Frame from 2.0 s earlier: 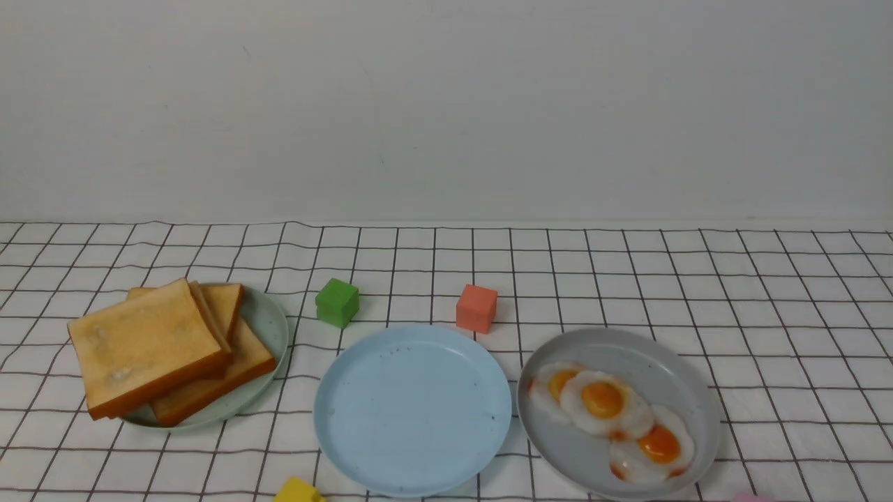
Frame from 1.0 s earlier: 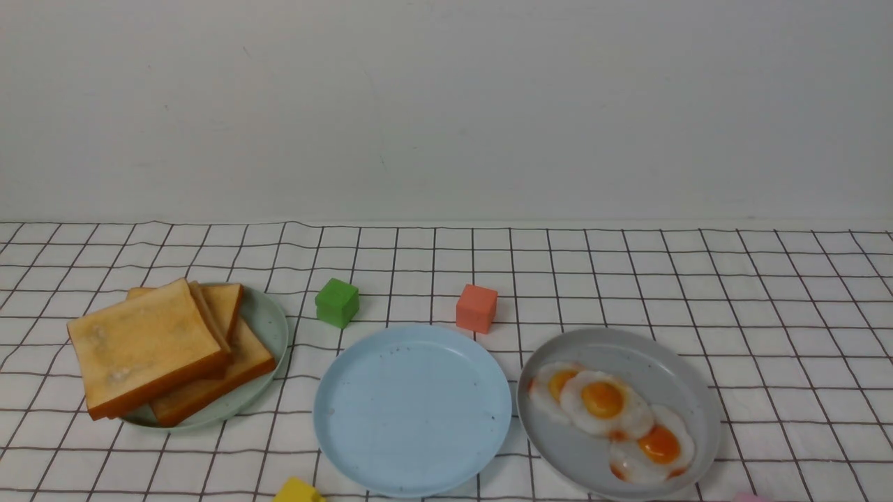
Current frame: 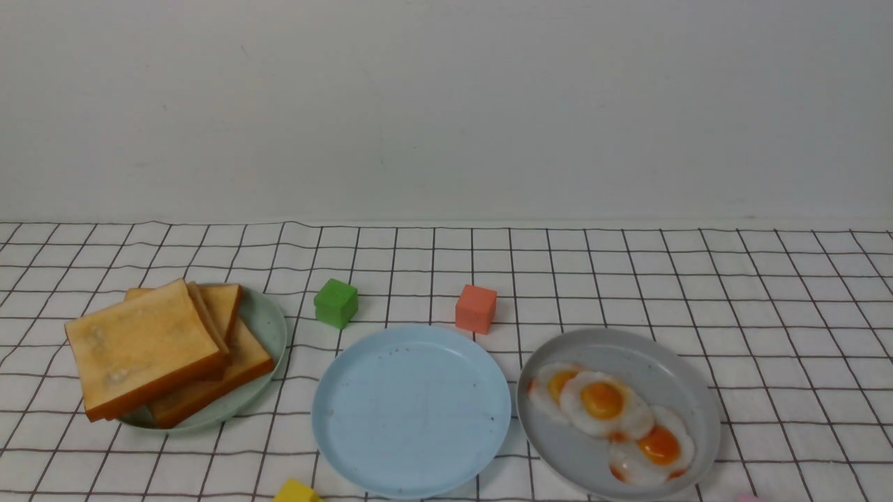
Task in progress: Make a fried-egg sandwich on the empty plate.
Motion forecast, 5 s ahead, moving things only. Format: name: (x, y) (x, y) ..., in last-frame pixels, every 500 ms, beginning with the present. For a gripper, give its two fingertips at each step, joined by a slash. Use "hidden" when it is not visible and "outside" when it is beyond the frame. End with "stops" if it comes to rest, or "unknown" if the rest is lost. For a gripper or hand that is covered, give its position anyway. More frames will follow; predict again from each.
toast slice: (148, 347) (148, 347) (148, 347) (148, 347) (150, 346) (160, 341) (166, 339) (167, 340) (158, 326) (193, 299) (363, 325)
toast slice: (172, 333) (172, 333) (172, 333) (172, 333) (175, 331) (188, 323) stops
robot's left gripper: outside outside (35, 337)/(74, 326) (64, 337)/(95, 320) (56, 385)/(90, 361) (91, 373)/(107, 361) (66, 352)/(118, 318) (106, 366)/(148, 337) (101, 358)/(122, 345) (122, 294)/(134, 287) (358, 350)/(367, 345)
robot's right gripper: outside outside (887, 231)/outside (682, 341)/(711, 326) (663, 333)/(693, 321) (660, 340)/(690, 329) (662, 359)/(691, 347) (664, 377)/(692, 364) (667, 397)/(695, 383) (676, 411)/(704, 396) (676, 412)/(704, 396)

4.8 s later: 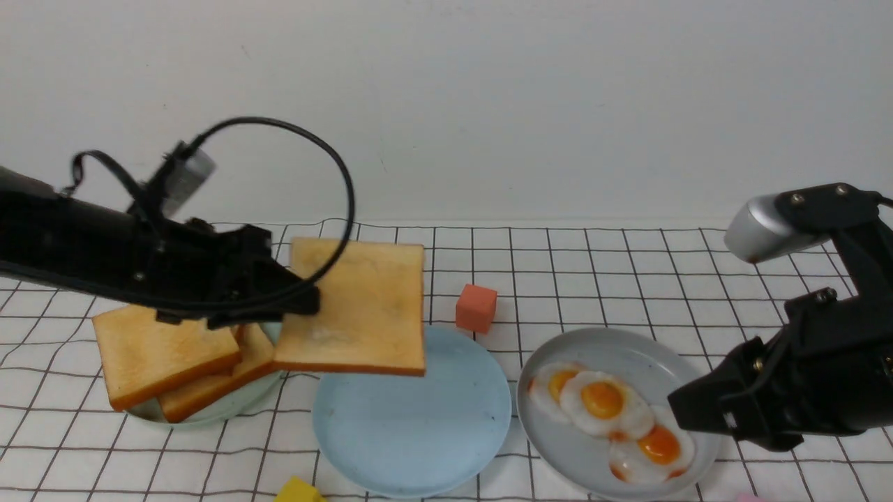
toast slice: (353, 307) (378, 352) (404, 397) (409, 406) stops
fried egg: (606, 404) (606, 404) (606, 404) (606, 404) (606, 404) (602, 406) (594, 409) (553, 362) (501, 367) (448, 384) (416, 395)
robot's left gripper: (295, 304)/(304, 298) (358, 365)/(368, 359) (343, 390)/(379, 373) (343, 321)/(388, 334) (346, 403)/(349, 405) (336, 395)/(336, 395) (329, 395)/(329, 395) (222, 424)/(222, 424) (101, 441)/(101, 441) (152, 376)/(153, 377) (173, 339)/(174, 339)
robot's right gripper: (676, 412)/(704, 396) (676, 383)/(709, 369) (640, 373)/(689, 359) (632, 357)/(657, 341) (616, 365)/(625, 359) (611, 387)/(623, 379) (604, 387)/(606, 386) (585, 336)/(586, 335) (422, 350)/(423, 348) (420, 342)/(438, 326) (508, 240)/(536, 198)

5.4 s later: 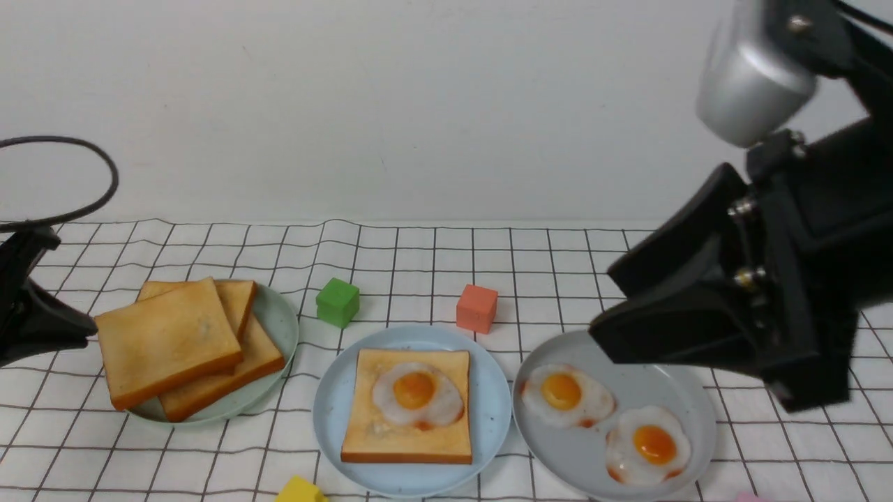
toast slice: (167, 343) (167, 343) (171, 343) (225, 329) (345, 337) (409, 383) stops
robot's left gripper: (86, 334)/(92, 326) (96, 373)/(124, 332) (120, 377)/(139, 352) (137, 348)/(150, 329) (333, 362)/(349, 354) (360, 390)/(377, 382) (318, 377)/(371, 358) (277, 405)/(300, 404) outside outside outside
robot's right gripper: (608, 339)/(622, 283) (672, 306)/(672, 306) (663, 309)/(663, 307) (670, 332)/(670, 329) (715, 374)/(716, 368) (722, 391)/(724, 381) (776, 429)/(785, 408) outside outside stops

